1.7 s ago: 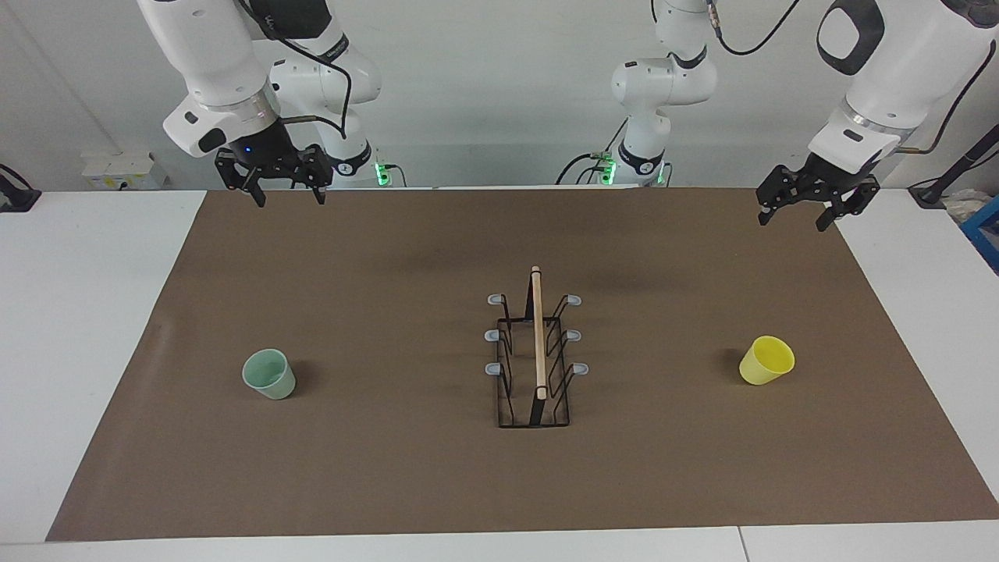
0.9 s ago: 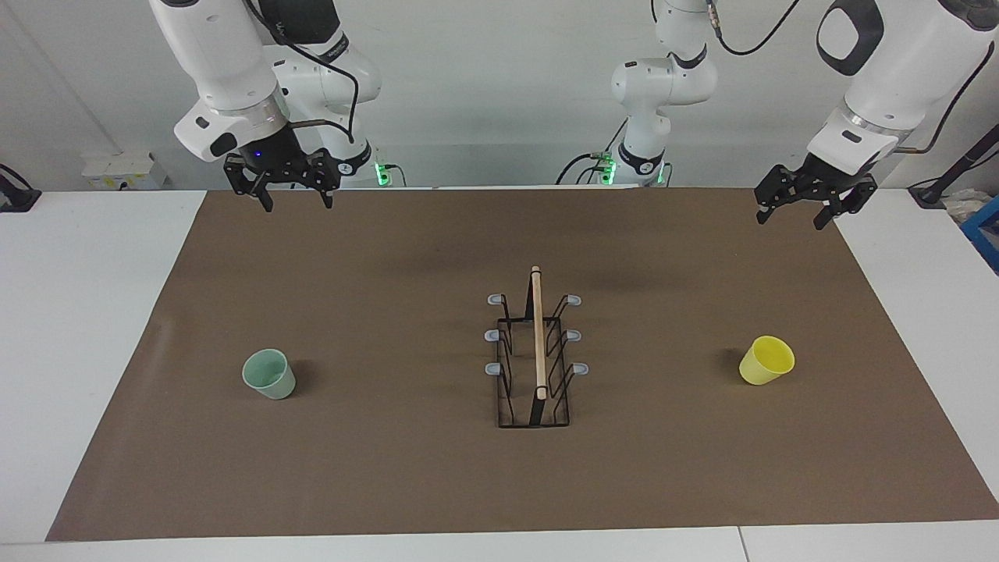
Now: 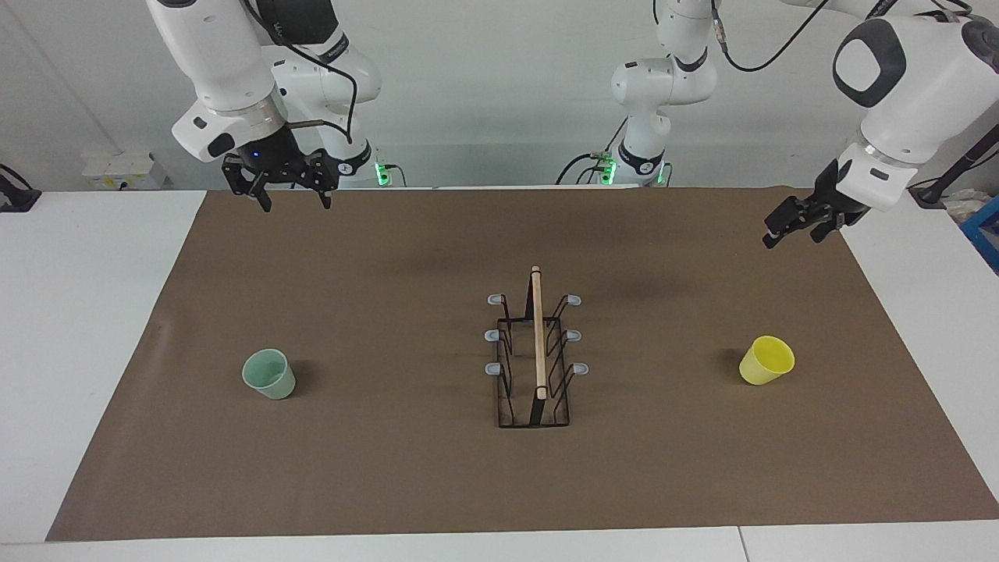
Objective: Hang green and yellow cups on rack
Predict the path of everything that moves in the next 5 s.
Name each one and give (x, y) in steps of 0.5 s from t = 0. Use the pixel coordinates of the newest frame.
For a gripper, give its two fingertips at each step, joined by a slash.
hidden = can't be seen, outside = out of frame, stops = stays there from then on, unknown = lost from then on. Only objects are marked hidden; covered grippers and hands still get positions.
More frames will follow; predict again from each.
robot's left gripper: (770, 244)/(814, 238) (793, 286)/(811, 262) (812, 340)/(808, 301) (841, 373)/(823, 333) (842, 398)/(818, 358) (824, 394)/(796, 355) (792, 385)/(764, 348) (775, 390)/(745, 353) (765, 396)/(736, 363) (754, 406)/(732, 383) (790, 400)/(770, 377)
robot's right gripper: (270, 208)/(325, 205) (266, 216)/(321, 213) (246, 258)/(303, 248) (242, 284)/(279, 254) (265, 314)/(273, 275) (281, 349)/(280, 310) (295, 372)/(294, 335) (302, 385)/(297, 350) (286, 391)/(281, 357) (286, 393)/(276, 362) (280, 394)/(269, 364)

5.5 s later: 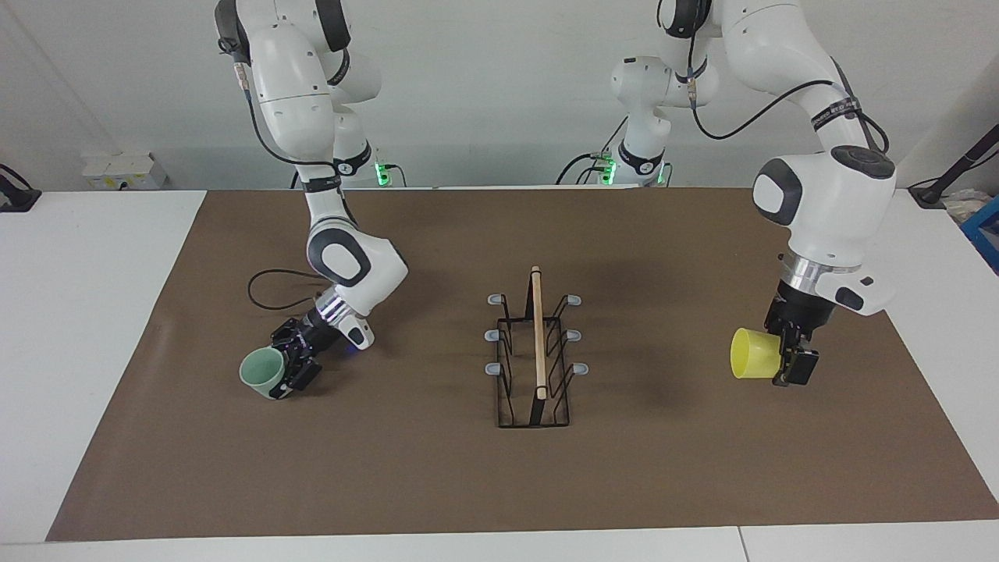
green cup: (265, 372) (263, 371) (265, 365) (278, 348) (303, 325) (324, 298) (354, 270) (344, 263) (338, 254) (347, 236) (355, 225)
yellow cup: (759, 354) (709, 326) (642, 302) (601, 281) (588, 277) (600, 286) (584, 294) (574, 307) (566, 316) stops
robot's left gripper: (780, 386)/(771, 363) (723, 359)/(729, 336) (653, 334)/(667, 314) (604, 301)/(620, 285) (595, 302)/(614, 288) (610, 312)/(628, 298) (589, 320)/(610, 309) (576, 319)/(600, 307) (591, 321)/(620, 305) (651, 331)/(678, 312) (709, 329)/(740, 310)
robot's right gripper: (273, 396)/(262, 366) (268, 398)/(257, 374) (267, 393)/(260, 372) (278, 377)/(281, 355) (301, 350)/(314, 328) (321, 321)/(339, 298) (347, 291)/(369, 266) (373, 278)/(392, 249) (336, 283)/(352, 250) (355, 260)/(368, 228) (366, 243)/(379, 211)

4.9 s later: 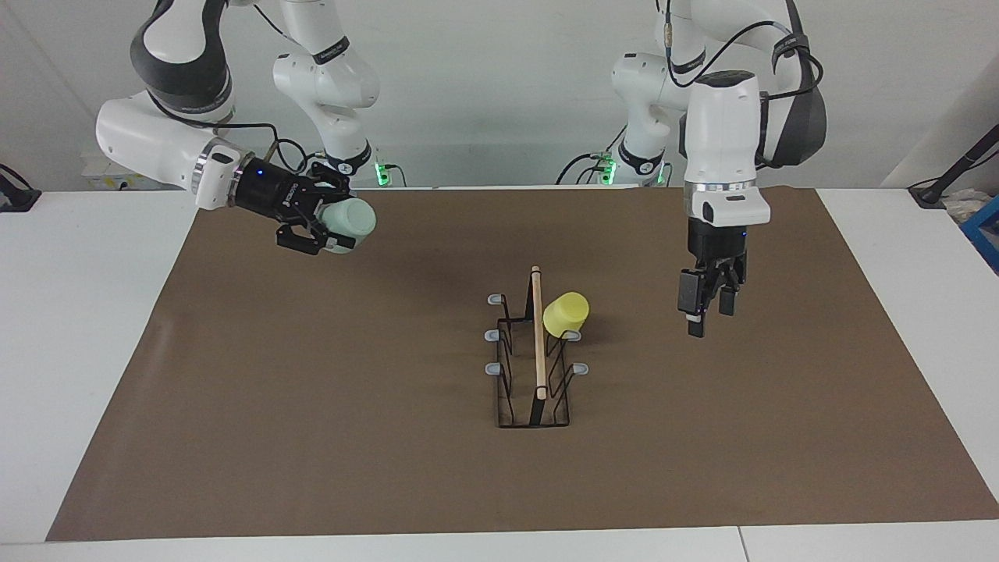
green cup: (347, 223) (403, 231) (478, 239) (495, 270) (500, 289) (501, 298) (500, 307) stops
robot's left gripper: (700, 333)/(727, 314) (731, 304)/(774, 290) (758, 275)/(809, 269) (778, 245)/(830, 242) (767, 222)/(820, 223) (750, 216)/(803, 220) stops
robot's right gripper: (358, 244)/(371, 213) (399, 254)/(411, 223) (487, 254)/(502, 223) (497, 287)/(513, 257) (508, 307)/(522, 279) (504, 312)/(518, 285) (500, 316)/(520, 277) (499, 291)/(521, 247) (446, 280)/(462, 236) (398, 238)/(407, 190) (331, 247)/(354, 203)

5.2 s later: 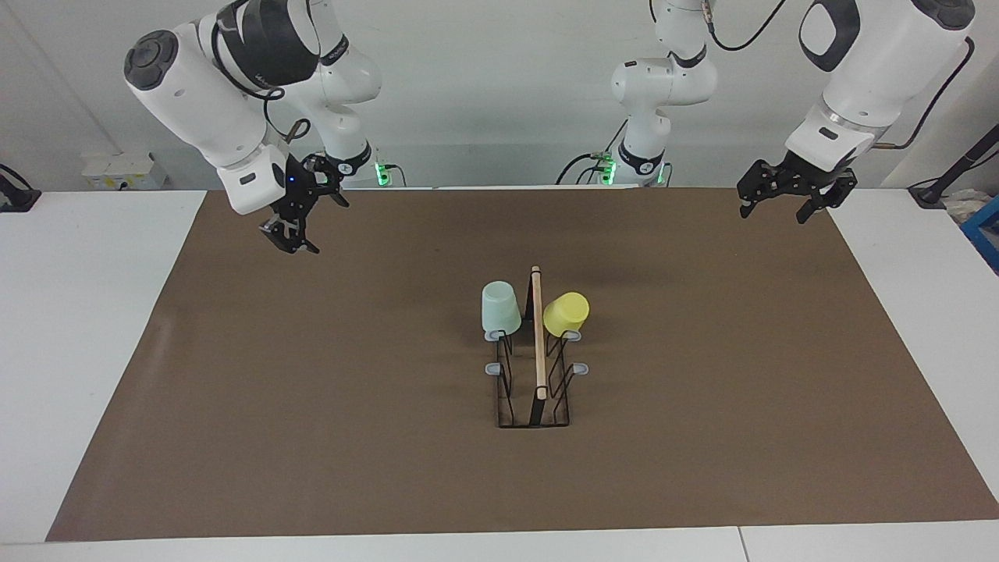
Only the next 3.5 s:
robot's right gripper: (315, 250)/(342, 208) (273, 252)/(309, 215) (244, 258)/(288, 225) (244, 250)/(296, 230) (240, 249)/(294, 233) (241, 236)/(296, 227) (253, 235)/(308, 227) (252, 234)/(307, 229)

